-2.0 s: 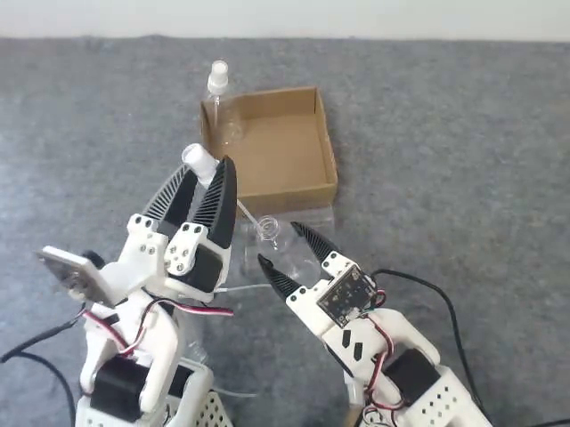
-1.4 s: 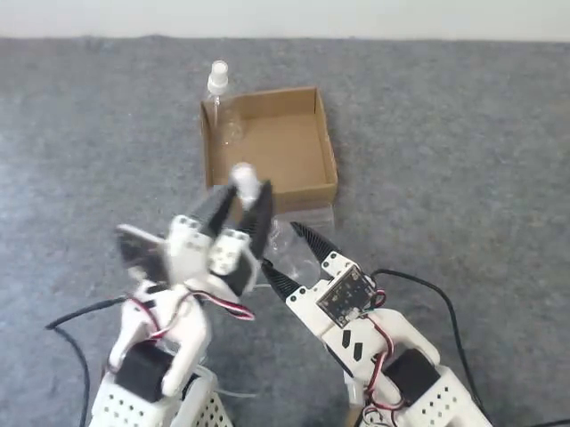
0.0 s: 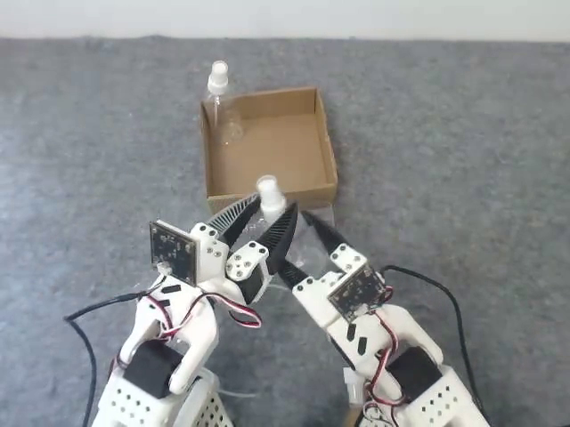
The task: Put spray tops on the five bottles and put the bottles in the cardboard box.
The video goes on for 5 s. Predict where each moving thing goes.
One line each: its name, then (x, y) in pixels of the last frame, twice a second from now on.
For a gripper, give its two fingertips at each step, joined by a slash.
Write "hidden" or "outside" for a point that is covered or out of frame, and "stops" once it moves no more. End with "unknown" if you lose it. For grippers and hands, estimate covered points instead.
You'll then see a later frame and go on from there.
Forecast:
white spray top: (272, 198) (287, 190) (333, 163) (372, 151) (381, 147) (385, 147) (371, 159) (357, 171) (352, 180) (372, 175) (383, 171)
clear plastic bottle: (291, 244) (301, 236) (331, 214) (349, 202) (356, 196) (357, 192) (336, 197) (316, 201) (307, 200) (325, 190) (337, 187)
left gripper: (260, 195)/(296, 202) (254, 204)/(308, 222) (245, 200)/(300, 217) (244, 197)/(299, 215) (265, 205)/(317, 229) (282, 210)/(330, 239) (277, 206)/(326, 237) (273, 201)/(321, 236) (271, 198)/(318, 233) (258, 195)/(308, 222) (206, 184)/(258, 193)
right gripper: (266, 246)/(302, 211) (276, 232)/(314, 203) (308, 205)/(351, 186) (335, 185)/(379, 178) (341, 181)/(387, 175) (343, 179)/(390, 173) (327, 188)/(374, 179) (310, 197)/(359, 185) (304, 201)/(354, 189) (321, 190)/(372, 183) (332, 184)/(382, 180)

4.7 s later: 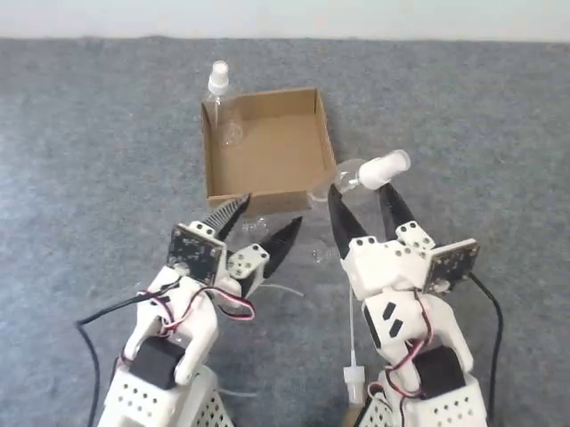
white spray top: (384, 170) (382, 171) (379, 174) (369, 175) (347, 161) (306, 129) (260, 97) (243, 91) (232, 91) (226, 96) (223, 104)
clear plastic bottle: (337, 185) (337, 188) (336, 190) (327, 190) (307, 183) (282, 163) (248, 142) (236, 138) (230, 138) (227, 141) (227, 145)
left gripper: (250, 193)/(302, 216) (176, 178)/(229, 177) (118, 181)/(170, 163) (98, 189)/(149, 166) (91, 190)/(141, 167) (87, 189)/(137, 166) stops
right gripper: (332, 183)/(383, 179) (332, 185)/(382, 180) (332, 189)/(379, 183) (321, 191)/(370, 182) (296, 184)/(350, 169) (264, 159)/(312, 141) (229, 134)/(273, 115) (218, 131)/(260, 113) (212, 134)/(253, 115) (210, 137)/(249, 118) (209, 139)/(246, 121)

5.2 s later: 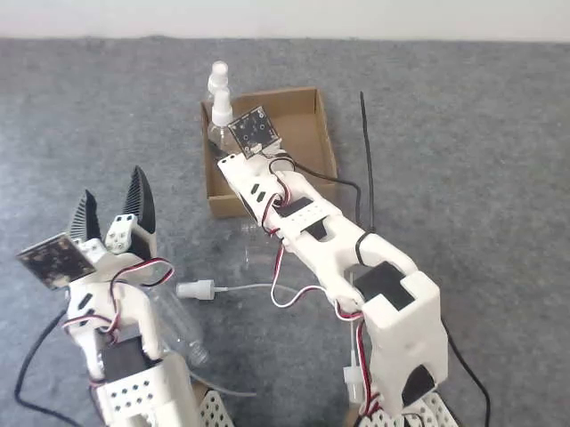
right gripper: (208, 140)/(245, 122) (206, 138)/(242, 120) (205, 137)/(240, 119) (207, 139)/(242, 121) (217, 146)/(254, 126) (215, 149)/(257, 126) (213, 152)/(261, 125) (213, 156)/(265, 126) (218, 161)/(271, 133) (228, 170)/(282, 142) (236, 174)/(292, 149)

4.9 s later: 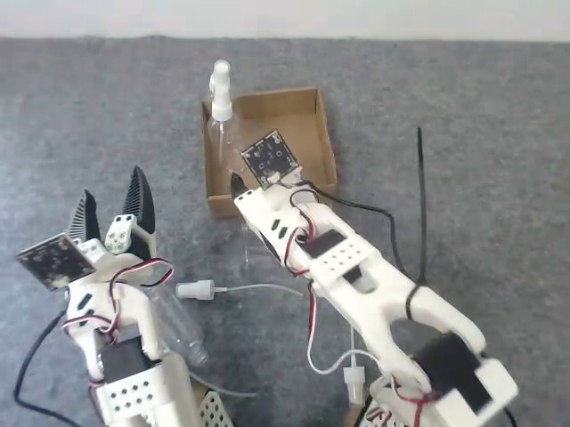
clear plastic bottle: (290, 256) (290, 256) (290, 256) (290, 256) hidden hidden (280, 265) (276, 270) (287, 247) (315, 222) (375, 201)
right gripper: (233, 173)/(289, 147) (247, 179)/(304, 157) (266, 224)/(316, 195) (278, 248)/(325, 215) (276, 272)/(313, 234) (279, 283)/(302, 243) (277, 286)/(291, 250) (275, 287)/(289, 253) (285, 265)/(304, 233) (309, 238)/(338, 216) (363, 208)/(399, 213)

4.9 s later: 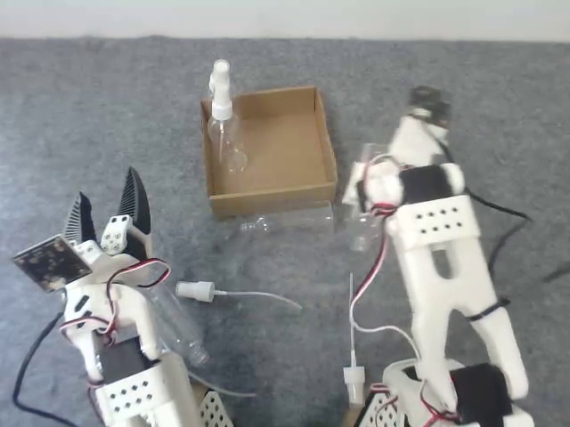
clear plastic bottle: (369, 197) (399, 214) (425, 228) (428, 231) (424, 235) (420, 238) (418, 240) (418, 240) (418, 240) (418, 240) hidden
right gripper: (357, 206)/(395, 208) (388, 213)/(414, 230) (413, 218)/(431, 248) (412, 217)/(433, 250) (409, 220)/(436, 253) (407, 222)/(440, 256) (405, 227)/(447, 253) (407, 237)/(456, 244) (414, 251)/(457, 233) (422, 261)/(450, 226) (425, 267)/(442, 225)

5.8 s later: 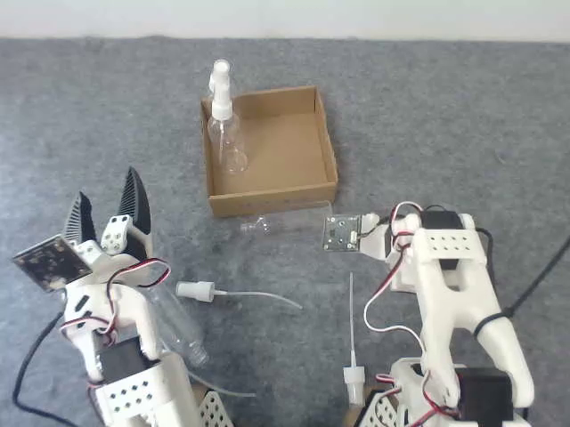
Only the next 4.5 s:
clear plastic bottle: hidden (428, 237) hidden hidden (431, 239) hidden hidden (462, 276) stops
right gripper: (429, 276)/(431, 224) (425, 274)/(426, 223) (430, 277)/(429, 223) (430, 274)/(423, 221) (429, 272)/(417, 219) (433, 277)/(429, 228) (437, 284)/(444, 239) (426, 285)/(446, 245) (424, 283)/(448, 245) (431, 290)/(450, 249)

